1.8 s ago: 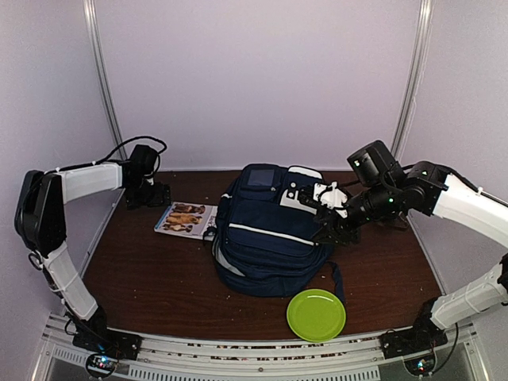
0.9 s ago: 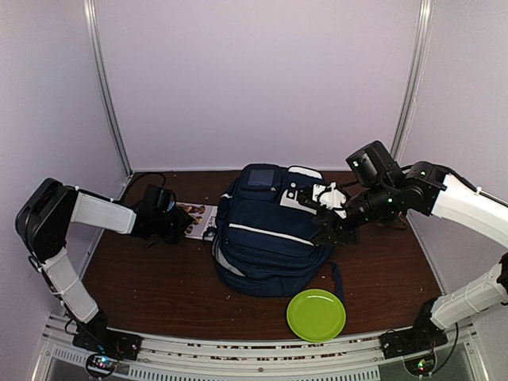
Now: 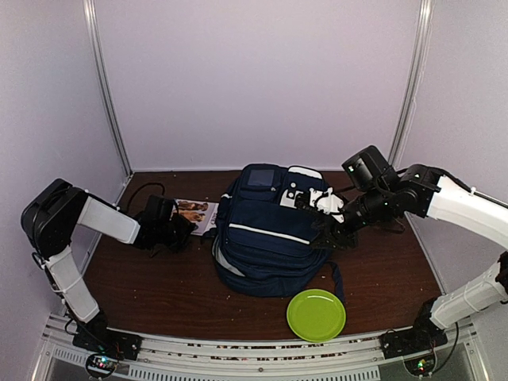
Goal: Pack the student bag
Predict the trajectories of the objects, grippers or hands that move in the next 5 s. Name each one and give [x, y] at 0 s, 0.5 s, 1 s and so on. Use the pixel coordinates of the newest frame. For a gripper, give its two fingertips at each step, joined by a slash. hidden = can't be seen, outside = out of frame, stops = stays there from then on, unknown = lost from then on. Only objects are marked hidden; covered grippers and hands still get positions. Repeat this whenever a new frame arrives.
robot's left gripper: [190, 238]/[196, 227] [193, 230]/[194, 227] [176, 222]/[176, 222] [170, 223]/[177, 216] [191, 207]/[198, 200] [176, 231]/[185, 223] [146, 226]/[155, 219] [153, 219]/[158, 213] [156, 215]/[159, 211] [157, 214]/[159, 212] [156, 201]/[156, 201]

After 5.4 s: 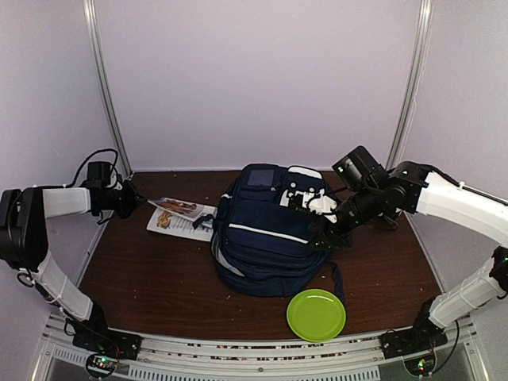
dog picture book: [183, 219] [169, 247] [170, 249] [170, 249] [170, 249] [177, 268] [185, 280] [190, 280] [196, 279] [204, 278] [212, 278]
robot's left gripper: [146, 200]/[146, 200] [127, 242]/[127, 242] [114, 253]/[133, 235] [133, 217]/[153, 205] [141, 226]/[160, 217] [155, 257]/[173, 250] [155, 292]/[170, 284] [165, 285]/[177, 276] [170, 281]/[176, 276] [174, 284]/[183, 276] [188, 281]/[195, 274]
robot's right gripper: [307, 248]/[309, 230] [303, 249]/[305, 230] [252, 258]/[253, 240] [195, 264]/[203, 250] [185, 274]/[195, 263] [197, 283]/[205, 273] [214, 291]/[221, 280] [206, 292]/[213, 283] [205, 291]/[210, 285] [203, 292]/[208, 286] [199, 293]/[204, 288]

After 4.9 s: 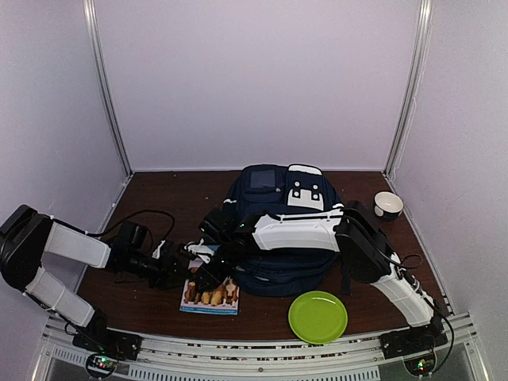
dog picture book: [212, 278] [214, 279] [217, 281] [218, 281] [218, 279] [221, 275] [218, 274] [213, 275] [212, 275] [213, 269] [211, 267]
navy blue backpack: [282, 230] [283, 231] [284, 231] [284, 232] [285, 231] [287, 229] [289, 229] stops
robot's left gripper: [187, 282]/[193, 276] [193, 282]/[197, 277] [175, 284]/[188, 276] [188, 287]/[199, 278] [193, 286]/[201, 275] [204, 283]/[209, 272] [204, 277]/[209, 268] [219, 258]/[227, 252] [185, 269]/[207, 264] [173, 279]/[192, 273] [190, 271]/[196, 266]
robot's right gripper: [199, 293]/[204, 288] [223, 298]/[230, 288] [242, 312]/[253, 301] [229, 309]/[242, 303] [231, 308]/[241, 305] [232, 309]/[241, 305] [232, 309]/[241, 304] [230, 308]/[240, 302] [227, 305]/[236, 298] [220, 296]/[234, 290] [219, 289]/[232, 286]

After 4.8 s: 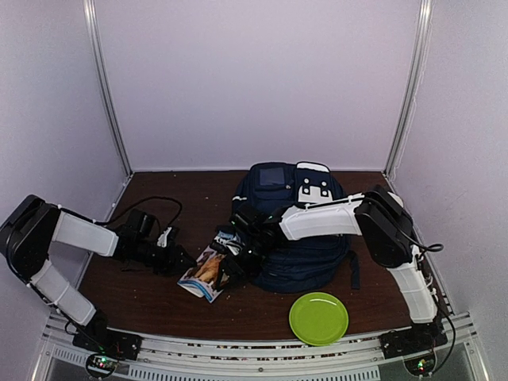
dog picture book: [214, 265] [206, 270] [199, 276] [198, 274] [200, 270] [202, 267] [202, 262] [200, 258] [206, 216] [219, 218] [228, 208]
navy blue backpack: [291, 227] [292, 225] [294, 224] [294, 224] [294, 224] [294, 224] [294, 224] [294, 224] [303, 225] [309, 225] [311, 225]
robot's left gripper: [190, 270]/[197, 265] [189, 276]/[196, 269] [179, 300]/[189, 295] [178, 301]/[188, 296] [176, 294]/[189, 284] [178, 290]/[190, 279] [183, 287]/[192, 276] [187, 279]/[187, 278] [187, 235]/[188, 235] [196, 238]/[196, 238] [202, 230]/[202, 230]
robot's right gripper: [219, 289]/[232, 286] [217, 284]/[232, 285] [216, 276]/[231, 280] [223, 280]/[224, 280] [221, 275]/[222, 275] [217, 265]/[218, 266] [216, 260]/[217, 261] [221, 267]/[223, 270] [244, 229]/[258, 218] [269, 182]/[276, 172] [251, 197]/[255, 192]

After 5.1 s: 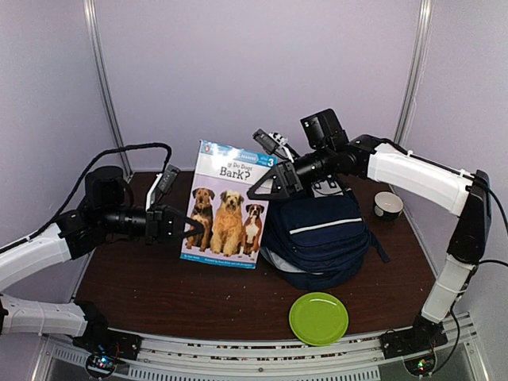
dog picture book: [229, 206] [231, 194] [229, 193] [225, 196] [225, 203] [224, 212] [227, 233] [243, 245] [263, 235] [283, 224] [282, 228]
navy blue backpack: [311, 225] [311, 225] [311, 225] [311, 225] [311, 225] [311, 226] [306, 227] [295, 228] [291, 229] [287, 230] [285, 231]
robot's left gripper: [202, 228]/[202, 228] [215, 221]/[216, 225] [216, 223]/[216, 223] [212, 227]/[212, 227] [213, 232]/[214, 232] [213, 238]/[213, 238] [212, 260]/[212, 260] [216, 288]/[216, 288] [253, 278]/[253, 278] [276, 231]/[277, 231] [268, 231]/[272, 223]
robot's right gripper: [249, 195]/[251, 192] [248, 179]/[247, 180] [256, 181]/[257, 179] [337, 252]/[338, 238] [354, 263]/[353, 245] [349, 266]/[346, 251] [323, 195]/[323, 192] [284, 173]/[285, 171] [290, 183]/[291, 181] [294, 192]/[295, 190] [296, 213]/[298, 198]

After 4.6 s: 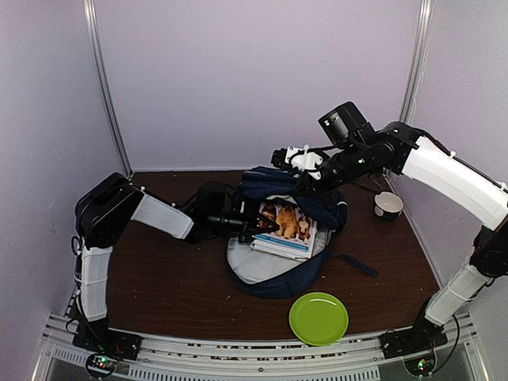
dog picture book: [287, 222] [280, 230] [274, 237] [274, 239] [275, 240] [273, 236] [273, 232] [277, 234] [279, 236] [279, 236] [274, 237]
navy blue backpack: [286, 230] [285, 231] [283, 232] [282, 232] [282, 233] [276, 227] [273, 223] [279, 226] [284, 228] [284, 228] [278, 225]
robot's left gripper: [277, 229]/[277, 228] [263, 233]/[268, 225] [241, 257]/[252, 250] [225, 269]/[244, 264] [169, 253]/[195, 258] [155, 206]/[187, 215] [207, 171]/[228, 177] [264, 217]/[268, 221] [260, 234]/[264, 240] [255, 236]/[260, 242] [260, 232]/[266, 242]
robot's right gripper: [294, 193]/[294, 191] [302, 213]/[305, 195] [349, 236]/[354, 225] [346, 248]/[351, 238] [339, 249]/[345, 239] [333, 243]/[336, 239] [322, 207]/[322, 206] [342, 227]/[343, 226] [341, 230]/[342, 227] [337, 233]/[341, 225] [331, 230]/[331, 229]

